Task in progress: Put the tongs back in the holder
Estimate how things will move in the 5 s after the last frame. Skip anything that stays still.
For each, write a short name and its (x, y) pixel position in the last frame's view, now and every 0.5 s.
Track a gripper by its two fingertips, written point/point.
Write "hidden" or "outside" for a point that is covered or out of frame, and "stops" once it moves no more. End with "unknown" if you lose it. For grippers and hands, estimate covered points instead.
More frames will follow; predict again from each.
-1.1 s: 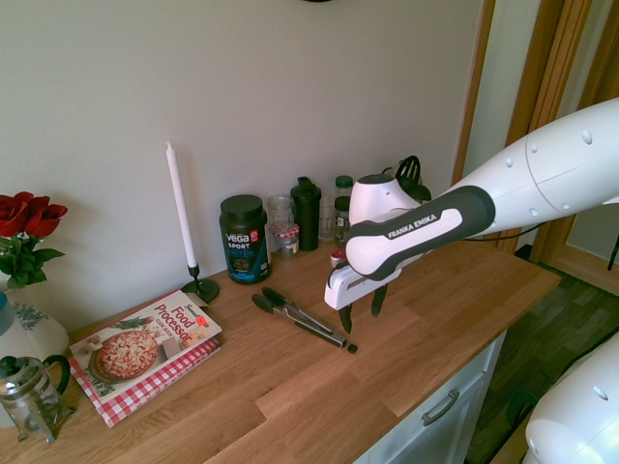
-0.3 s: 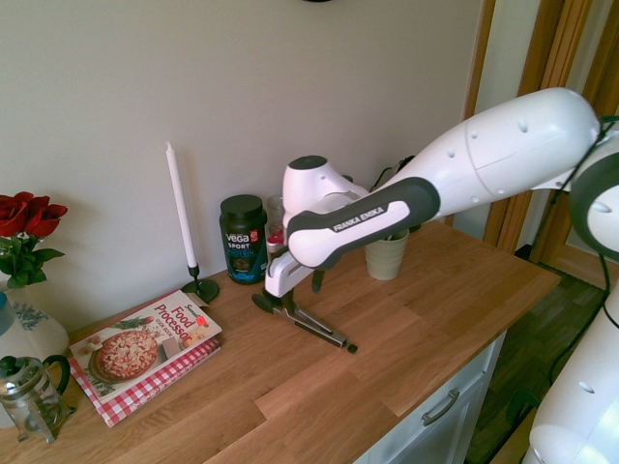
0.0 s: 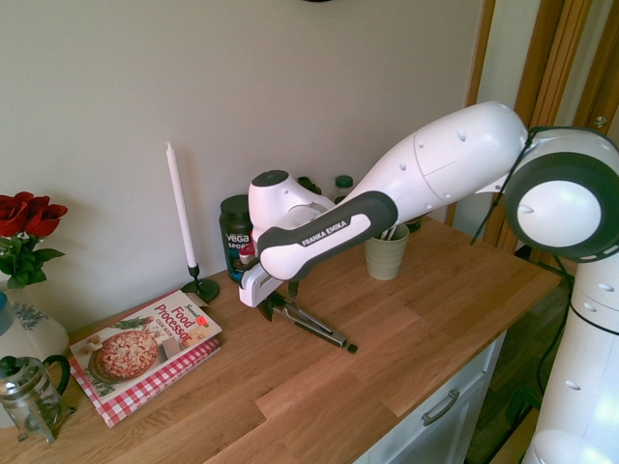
metal tongs with black tips: (302, 318) (302, 318) (302, 318) (302, 318) (303, 318) (300, 294) (315, 254) (344, 204) (375, 170) (388, 164) (380, 191)
robot gripper: (270, 322)/(293, 302) (269, 330)/(292, 308) (271, 329)/(290, 310) (279, 323)/(289, 313) (285, 319)/(292, 311) (286, 290)/(293, 282) (303, 248)/(310, 242) (335, 200)/(342, 195) (367, 167)/(374, 161) (382, 159)/(389, 154) (374, 186)/(384, 180)

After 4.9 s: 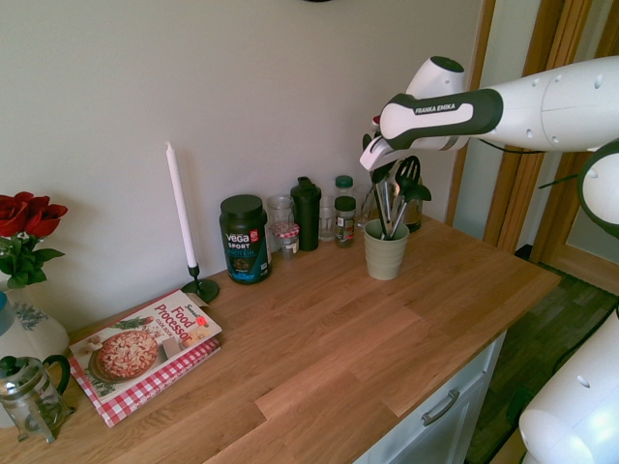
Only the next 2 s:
metal tongs with black tips: (380, 189) (377, 205) (375, 210) stops
robot gripper: (374, 184)/(382, 179) (371, 200)/(395, 190) (367, 207)/(396, 195) (363, 210)/(392, 196) (360, 213)/(389, 197)

